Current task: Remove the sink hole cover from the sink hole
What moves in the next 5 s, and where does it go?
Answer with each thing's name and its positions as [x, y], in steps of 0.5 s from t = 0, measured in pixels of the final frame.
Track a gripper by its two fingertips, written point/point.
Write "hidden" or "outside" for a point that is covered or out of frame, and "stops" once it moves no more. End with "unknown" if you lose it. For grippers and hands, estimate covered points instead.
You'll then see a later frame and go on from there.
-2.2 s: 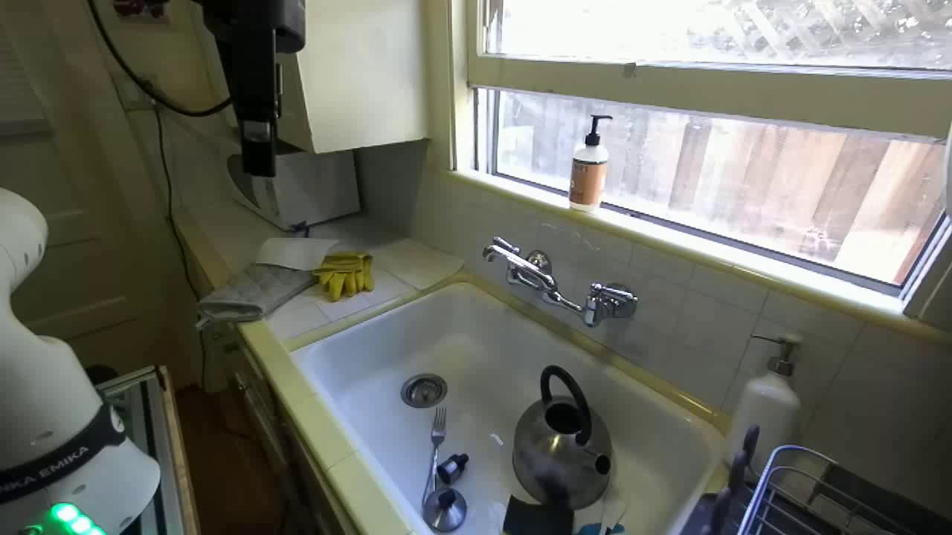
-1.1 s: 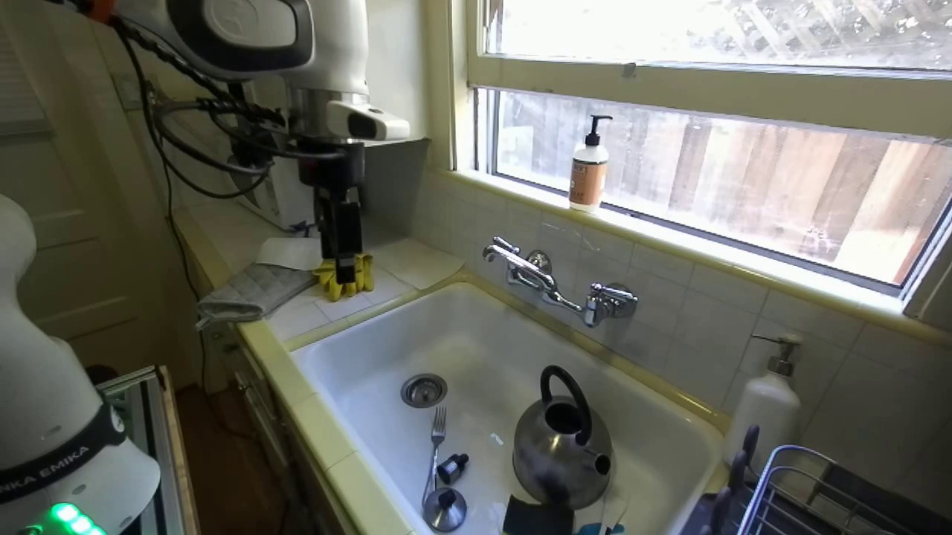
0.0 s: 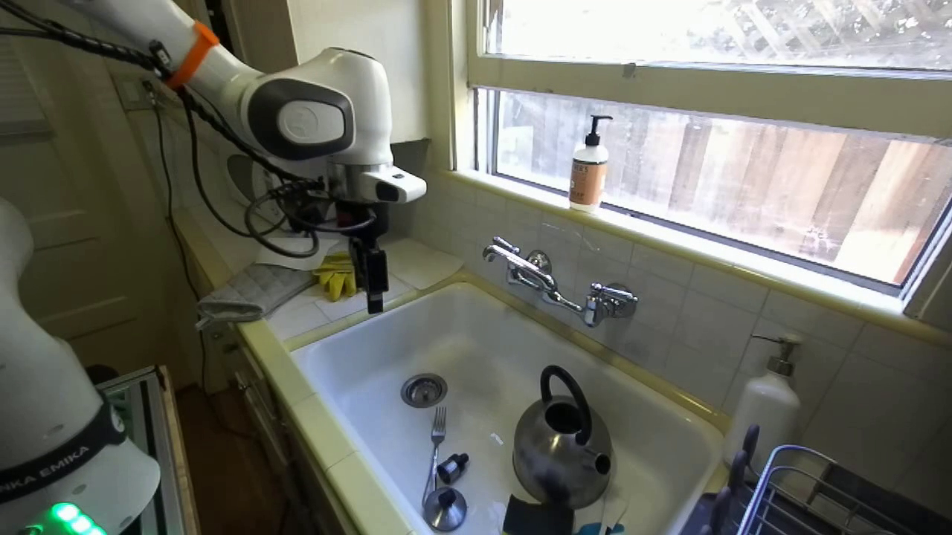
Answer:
gripper: [377, 312]/[364, 289] [408, 334]/[394, 308] [420, 344]/[408, 315] [421, 347]/[410, 318] [422, 367]/[414, 338] [427, 381]/[421, 352] [432, 387]/[428, 360] [429, 383]/[428, 369] [426, 383]/[425, 378] [428, 377]/[427, 372] [438, 360]/[437, 356]

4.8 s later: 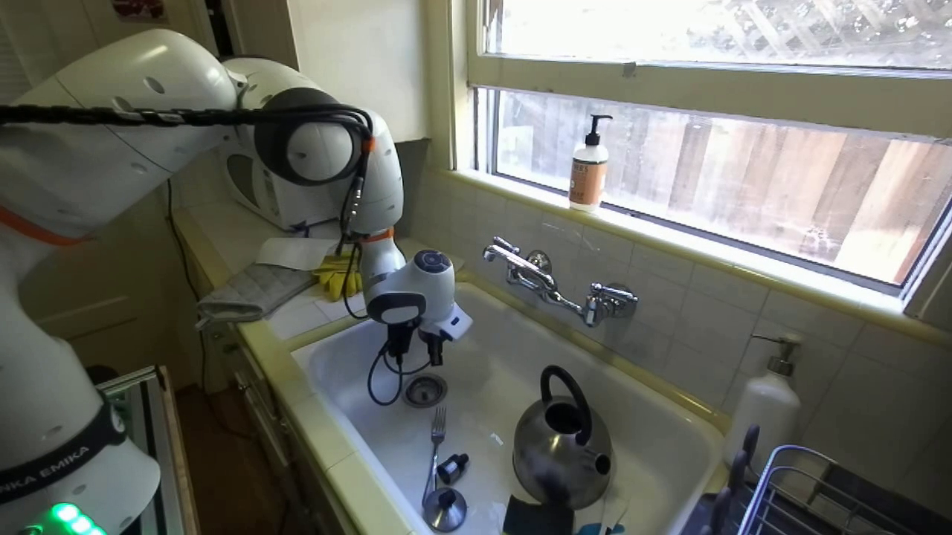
round metal sink strainer: [424, 392] [424, 392] [424, 392] [424, 392] [424, 392] [425, 391] [425, 388] [434, 378] [443, 368] [456, 366] [474, 376]
gripper: [435, 364]/[434, 360] [436, 361]/[435, 358] [426, 379]/[421, 360] [426, 388]/[418, 361] [428, 386]/[423, 373] [425, 380]/[424, 378] [422, 379]/[422, 377] [427, 370]/[426, 369] [441, 353]/[441, 352] [453, 353]/[452, 351] [472, 362]/[471, 360]

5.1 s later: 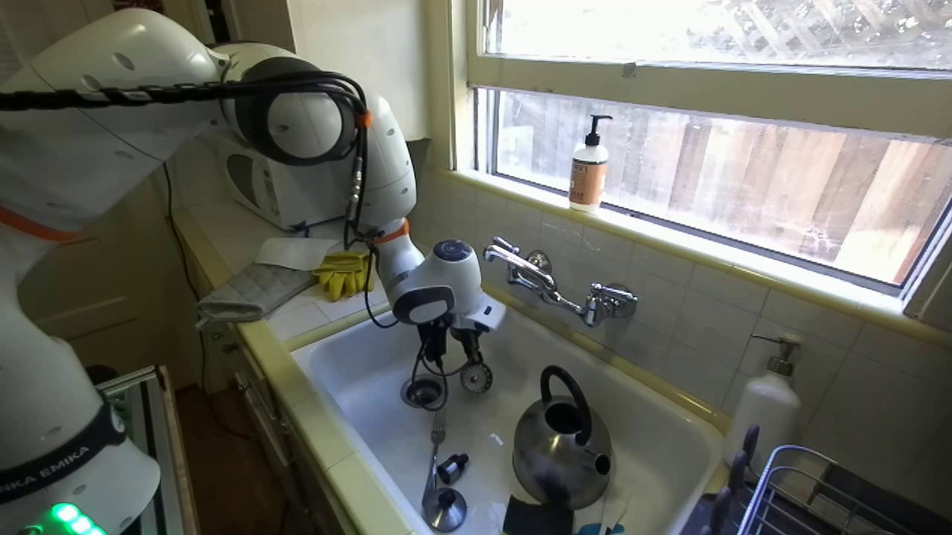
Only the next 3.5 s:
gripper: [473, 363]/[472, 361] [477, 372]/[474, 366] [482, 379]/[473, 356] [478, 378]/[467, 350] [470, 376]/[457, 348] [457, 372]/[444, 345] [439, 371]/[426, 342] [433, 364]/[420, 336]

